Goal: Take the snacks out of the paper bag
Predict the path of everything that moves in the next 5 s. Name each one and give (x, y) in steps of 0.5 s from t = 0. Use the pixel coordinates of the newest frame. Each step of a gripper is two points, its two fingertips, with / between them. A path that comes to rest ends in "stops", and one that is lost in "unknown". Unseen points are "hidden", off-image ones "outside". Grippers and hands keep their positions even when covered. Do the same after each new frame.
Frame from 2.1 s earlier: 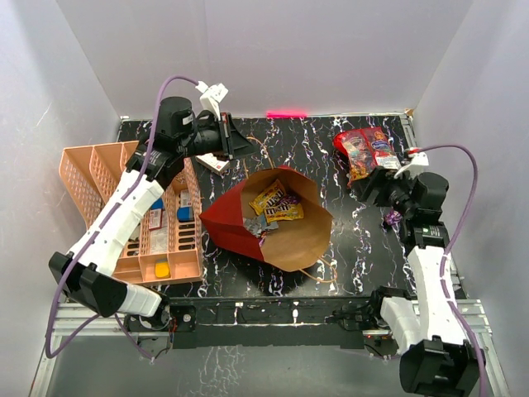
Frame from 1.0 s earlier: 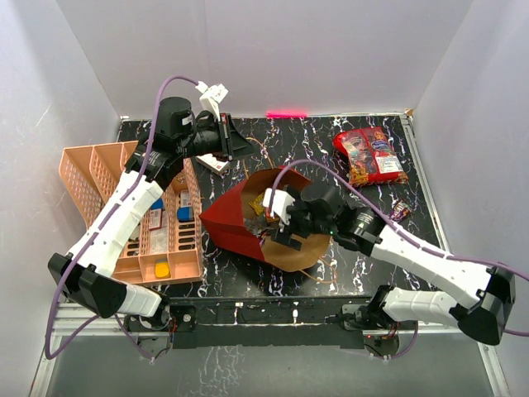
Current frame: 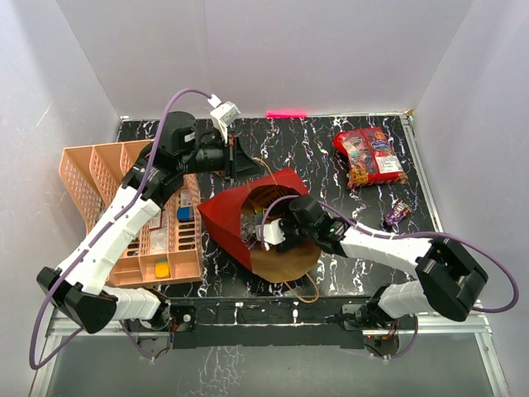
yellow M&M's packet: hidden hidden hidden (274, 223) (280, 229) (296, 197) hidden (383, 213) (382, 203) (375, 199) (375, 199)
robot's left gripper: (264, 169)/(265, 170) (268, 176)/(268, 177) (269, 179)/(270, 179) (265, 175)/(266, 175) (263, 165)/(263, 165) (262, 160)/(263, 161) (259, 160)/(260, 160) (259, 163)/(260, 164) stops
robot's right gripper: (282, 231)/(278, 209) (276, 226)/(275, 204) (274, 217)/(276, 203) (271, 215)/(273, 209) (276, 233)/(279, 226) (290, 193)/(295, 187) (358, 140)/(367, 141) (386, 202)/(391, 206) (388, 196)/(394, 204) (390, 177)/(408, 196) (331, 151)/(347, 150)

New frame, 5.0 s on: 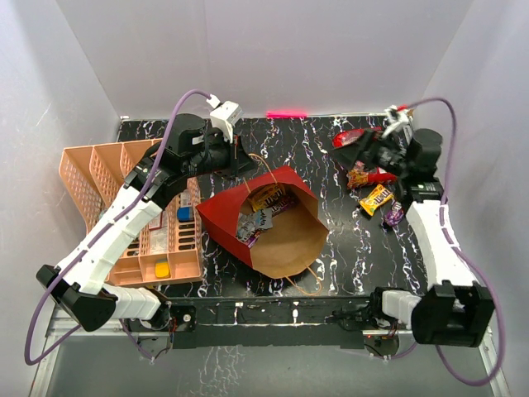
silver snack packet: (261, 219) (261, 219) (261, 219) (261, 219) (261, 219) (259, 220) (258, 220) hidden (275, 201) (301, 135) (357, 144)
robot's right gripper: (329, 151)/(345, 150) (288, 221)/(299, 186) (291, 255)/(286, 221) (280, 247)/(268, 227) (271, 239)/(265, 225) (264, 227)/(260, 216) (261, 219)/(260, 218) (263, 216)/(263, 214) (280, 213)/(281, 211) (312, 123)/(314, 122) (363, 131)/(364, 132)

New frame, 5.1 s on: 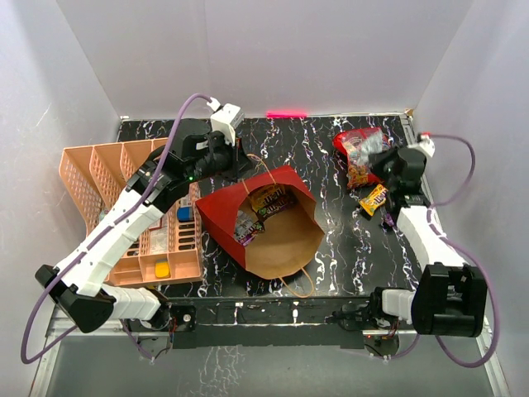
silver snack packet: (371, 146) (385, 196) (389, 206) (390, 210) (390, 210) hidden (390, 210) stops
robot's right gripper: (370, 154)/(372, 155) (386, 200)/(387, 201) (391, 204)/(400, 218) (386, 167)/(408, 185) (305, 155)/(333, 139) (288, 233)/(291, 193) (267, 254)/(259, 222) (264, 242)/(257, 218) (257, 240)/(252, 220) (254, 231)/(253, 224) (257, 229)/(256, 227)

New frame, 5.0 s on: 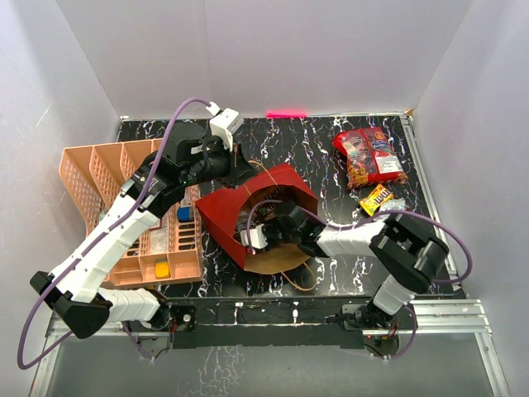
purple M&M's packet: (246, 235) (249, 236) (274, 186) (327, 112) (378, 81) hidden (393, 189) (386, 192) stops
robot's right gripper: (257, 229)/(257, 227) (264, 226)/(263, 224) (280, 196)/(281, 193) (327, 100)/(330, 99) (405, 138)/(407, 140) (387, 194)/(387, 195) (388, 197)/(390, 201) (391, 181)/(400, 196) (354, 130)/(371, 132) (280, 197)/(289, 169) (264, 237)/(262, 208)

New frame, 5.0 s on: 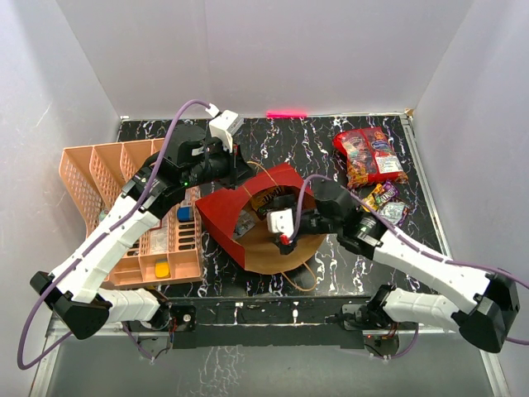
silver-blue snack packet: (243, 224) (243, 224) (243, 224) hidden hidden (246, 226) (256, 236) (300, 160) (356, 137) (396, 156) (397, 181)
robot's left gripper: (255, 172)/(256, 172) (255, 172)/(256, 172) (258, 177)/(259, 178) (261, 180)/(262, 181) (260, 182)/(261, 182) (259, 181)/(260, 181) (258, 179)/(259, 180) (257, 178)/(258, 179) stops
robot's right gripper: (264, 237)/(262, 209) (263, 240)/(255, 216) (255, 237)/(248, 215) (245, 226)/(241, 211) (239, 219)/(239, 217) (245, 215)/(244, 212) (267, 234)/(266, 231) (296, 179)/(298, 175) (344, 114)/(348, 113) (407, 169)/(410, 169) (392, 202)/(397, 202)

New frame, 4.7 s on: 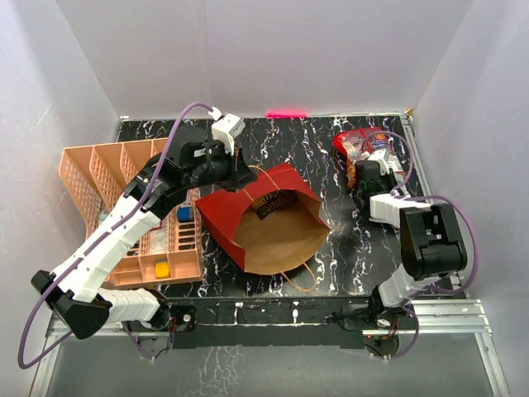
silver-blue snack packet: (398, 178) (395, 184) hidden (388, 195) stops
robot's left gripper: (256, 176)/(257, 176) (255, 175)/(256, 176) (255, 175)/(256, 176) (257, 176)/(258, 176) (257, 176)/(258, 176) (257, 176)/(258, 176) (257, 177)/(257, 177) (258, 181)/(259, 182) (260, 184)/(261, 185) stops
robot's right gripper: (400, 194)/(403, 193) (380, 202)/(398, 201) (362, 173)/(394, 177) (355, 156)/(388, 152) (313, 188)/(326, 165) (253, 238)/(263, 210) (266, 270)/(269, 235) (277, 245)/(275, 223) (270, 227)/(266, 209) (264, 212)/(261, 198) (266, 207)/(266, 205)

